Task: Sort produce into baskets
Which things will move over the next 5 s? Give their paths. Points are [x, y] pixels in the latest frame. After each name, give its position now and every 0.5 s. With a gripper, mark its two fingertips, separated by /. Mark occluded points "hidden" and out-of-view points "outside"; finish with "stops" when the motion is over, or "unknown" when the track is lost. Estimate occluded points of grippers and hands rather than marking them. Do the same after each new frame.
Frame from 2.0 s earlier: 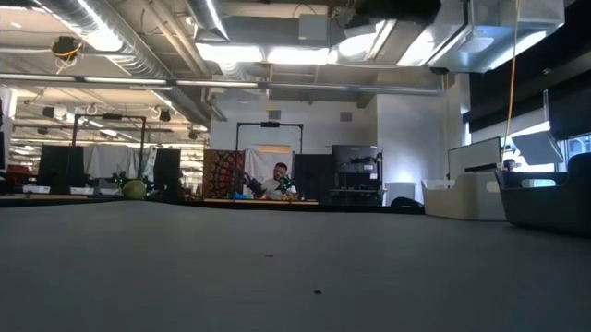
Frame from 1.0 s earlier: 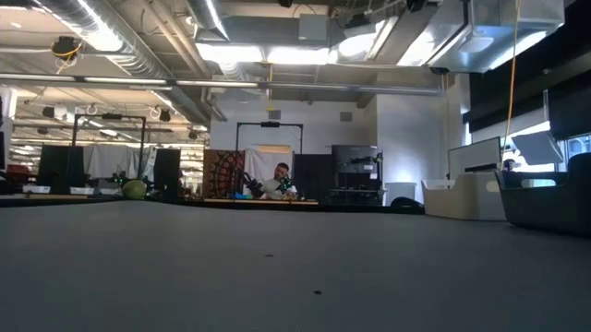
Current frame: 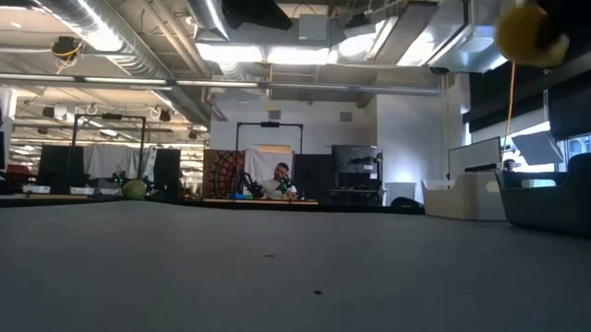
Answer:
yellow lemon: [527, 35] [576, 127] [573, 162] hidden hidden hidden hidden hidden hidden hidden hidden
robot's left gripper: [291, 25]/outside [296, 24]/outside [296, 25]/outside [296, 27]/outside [239, 92]/[249, 90] [205, 112]/[216, 119] [168, 122]/[181, 133] [146, 149]/[157, 163] [151, 163]/[164, 175] [138, 176]/[150, 190] [129, 182]/[137, 197]
robot's right gripper: [537, 47]/[525, 58] outside outside [589, 168]/[585, 160] [442, 108]/[443, 119] [401, 119]/[400, 130] [399, 148]/[396, 153] [391, 143]/[388, 148] stops

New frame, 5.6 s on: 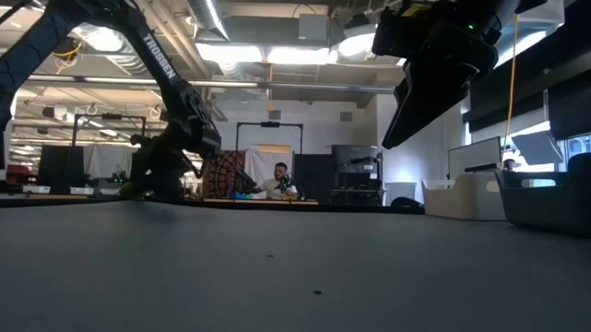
green round fruit: [132, 190] [168, 138] [204, 87] [240, 35] hidden hidden hidden [377, 7] [526, 13] hidden hidden
robot's left gripper: [133, 186]/[136, 194] [157, 155]/[161, 162] [192, 99]/[200, 100] [235, 43]/[240, 34] outside outside outside outside [240, 29]/outside [245, 29]/outside [244, 29]/outside
robot's right gripper: [389, 142]/[385, 146] [389, 142]/[386, 146] [370, 124]/[369, 134] [321, 46]/[319, 80] outside/[290, 13] outside outside [348, 14]/[342, 33] [527, 24]/[501, 56] outside outside

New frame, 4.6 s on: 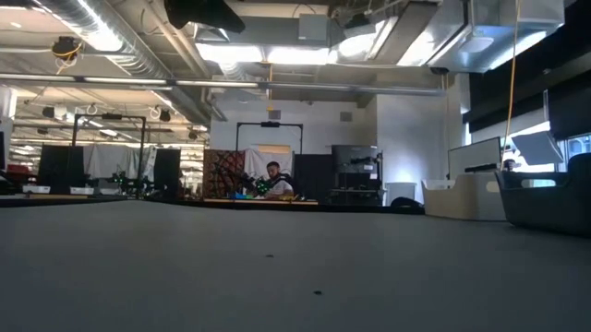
robot's left gripper: [245, 29]/outside [244, 29]/outside [245, 29]/outside [248, 31]/[251, 4] [254, 33]/[257, 16] [257, 37]/[259, 30] [259, 36]/[260, 30] [264, 44]/[266, 38] [269, 28]/[269, 20] [268, 30]/[268, 21] [206, 28]/[201, 17]
robot's right gripper: outside outside outside outside [499, 109]/[495, 109] [435, 83]/[434, 83] [420, 78]/[419, 78] [446, 81]/[445, 82] [463, 85]/[462, 86] [464, 89]/[464, 90] [464, 91]/[464, 91]

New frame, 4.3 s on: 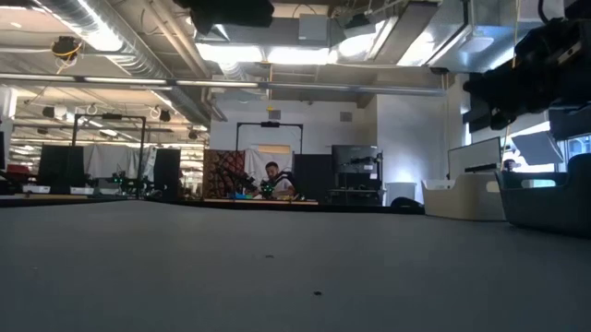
robot's left gripper: [272, 22]/[273, 14] [228, 18]/[224, 7] [188, 56]/[184, 48] [154, 78]/[148, 71] [155, 89]/[150, 83] stops

